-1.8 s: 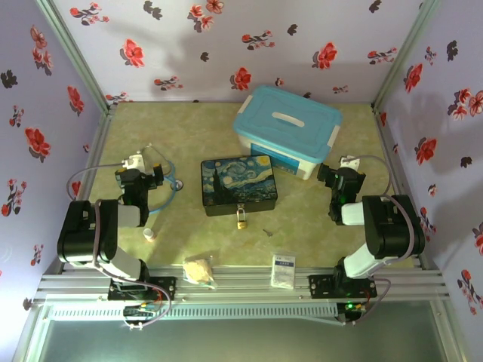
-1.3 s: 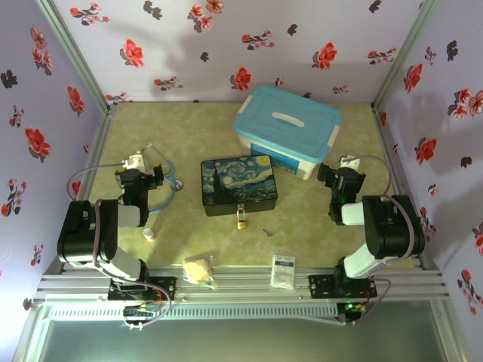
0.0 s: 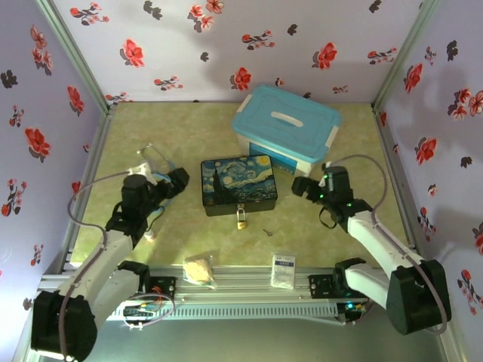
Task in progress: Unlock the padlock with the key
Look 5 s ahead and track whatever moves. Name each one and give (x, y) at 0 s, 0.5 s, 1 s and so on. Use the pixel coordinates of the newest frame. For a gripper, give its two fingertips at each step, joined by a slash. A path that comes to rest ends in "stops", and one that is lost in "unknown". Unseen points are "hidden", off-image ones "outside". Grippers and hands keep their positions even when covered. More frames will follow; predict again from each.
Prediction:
small metal key: (268, 232) (268, 232) (268, 232) (268, 232) (268, 232) (267, 231) (263, 228) (258, 217) (252, 210) (247, 209) (248, 211)
robot's left gripper: (166, 180)/(184, 170) (196, 209)/(215, 202) (216, 220)/(236, 216) (222, 219)/(241, 215) (221, 219)/(240, 214) (221, 218)/(239, 213) (223, 216)/(237, 212) (230, 214)/(240, 205) (246, 208)/(251, 195) stops
robot's right gripper: (299, 182)/(321, 190) (282, 209)/(302, 210) (273, 228)/(284, 227) (268, 236)/(278, 234) (268, 235)/(276, 233) (271, 233)/(272, 233) (266, 231)/(267, 231) (262, 221)/(262, 221) (251, 208)/(251, 208) (245, 211)/(245, 211) (250, 214)/(250, 214)

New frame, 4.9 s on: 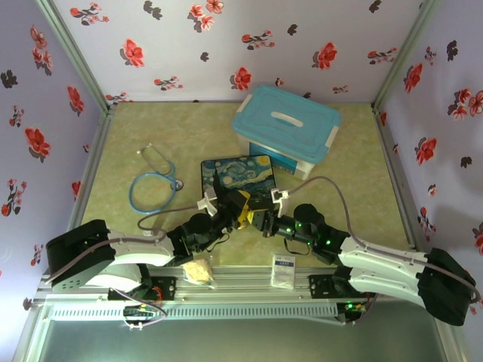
small metal key: (247, 210) (251, 213) (253, 213) (256, 211) (257, 208) (257, 204) (257, 201) (257, 201) (257, 207) (257, 209) (255, 203)
robot's left gripper: (248, 205)/(249, 195) (251, 206)/(253, 200) (253, 206)/(253, 204) (255, 207)/(255, 207) (256, 198)/(256, 198) (256, 192)/(256, 192) (257, 191)/(257, 191) (253, 193)/(257, 192) (253, 199)/(259, 197) (259, 201)/(259, 201) (256, 194)/(256, 194)
robot's right gripper: (249, 214)/(249, 214) (253, 217)/(253, 217) (255, 217)/(255, 217) (259, 219)/(262, 218) (261, 208)/(269, 204) (257, 204)/(258, 201) (258, 201)/(258, 201) (260, 205)/(260, 205) (257, 211)/(257, 211) (256, 211)/(257, 210) (255, 204)/(257, 202)

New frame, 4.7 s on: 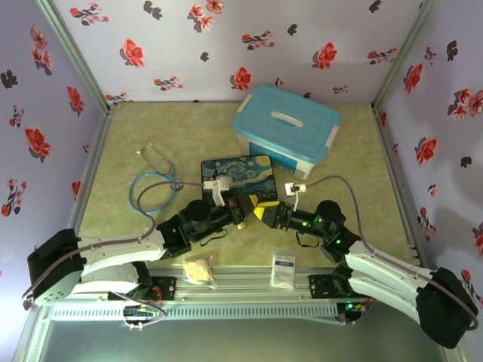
small metal key: (255, 206) (255, 200) (254, 199) (254, 199) (255, 201) (259, 207) (264, 213) (266, 215) (268, 216) stops
robot's left gripper: (257, 197)/(257, 197) (256, 192)/(256, 192) (256, 190)/(256, 190) (256, 190)/(256, 190) (253, 192)/(257, 190) (233, 196)/(249, 194) (230, 217)/(248, 217) (236, 221)/(249, 222) (242, 221)/(249, 221) (242, 221)/(249, 221) (247, 220)/(253, 220)
robot's right gripper: (256, 209)/(259, 206) (256, 202)/(256, 201) (256, 202)/(256, 201) (256, 201)/(256, 200) (257, 202)/(257, 202) (263, 210)/(263, 210) (269, 217)/(269, 217) (271, 219)/(271, 219) stops

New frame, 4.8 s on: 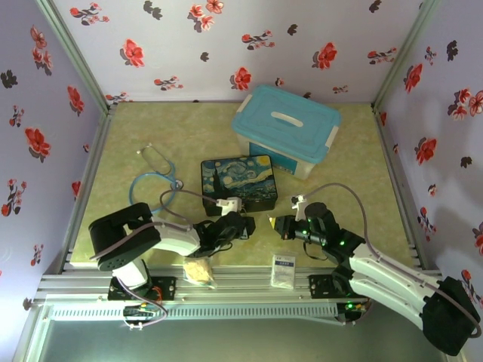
small metal key: (269, 217) (269, 223) (266, 226) (261, 225) (256, 224) stops
robot's left gripper: (245, 221)/(253, 221) (248, 221)/(250, 221) (246, 221)/(248, 221) (247, 216)/(249, 215) (247, 215)/(249, 214) stops
robot's right gripper: (273, 220)/(274, 220) (274, 221)/(275, 221) (268, 229)/(269, 229) (259, 229)/(259, 229) (257, 226)/(258, 226) stops

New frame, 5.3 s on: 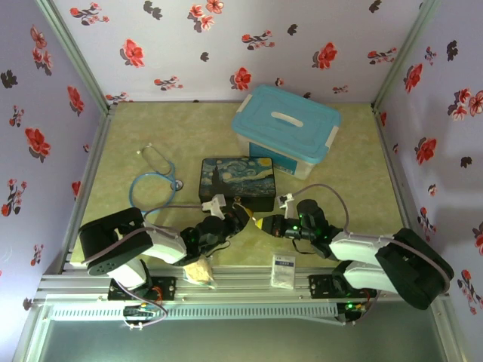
Starry Night tin box: (237, 185) (238, 184) (240, 183) (240, 183) (240, 182) (242, 181) (242, 180) (244, 180) (246, 182) (248, 186) (247, 187)
robot's right gripper: (259, 223)/(259, 223) (258, 221)/(258, 221) (262, 217)/(263, 217) (263, 216)/(263, 217) (265, 215)/(265, 215) (261, 212)/(261, 212) (258, 213)/(259, 214) (258, 213)/(258, 213) (263, 214)/(269, 215) (270, 223)/(276, 221) (264, 232)/(271, 225)

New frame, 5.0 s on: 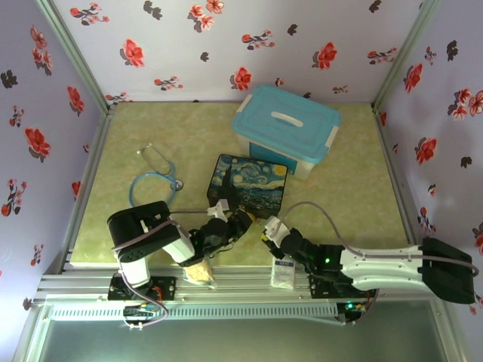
Starry Night tin box: (247, 187) (247, 189) (248, 190) (249, 191) (250, 190) (252, 192) (246, 191) (238, 188) (235, 187) stops
robot's left gripper: (252, 218)/(253, 217) (252, 219)/(253, 218) (254, 221)/(255, 219) (254, 221)/(255, 220) (254, 220)/(255, 219) (255, 223)/(257, 221) (255, 224)/(257, 223) (246, 225)/(249, 224) (237, 225)/(242, 224) (233, 226)/(238, 226) (227, 227)/(232, 227)
robot's right gripper: (265, 232)/(272, 224) (260, 230)/(265, 222) (258, 226)/(262, 220) (258, 222)/(260, 220) (257, 223)/(258, 222) (257, 230)/(257, 229) (253, 234)/(254, 233) (250, 232)/(258, 223) (259, 219)/(269, 213) stops

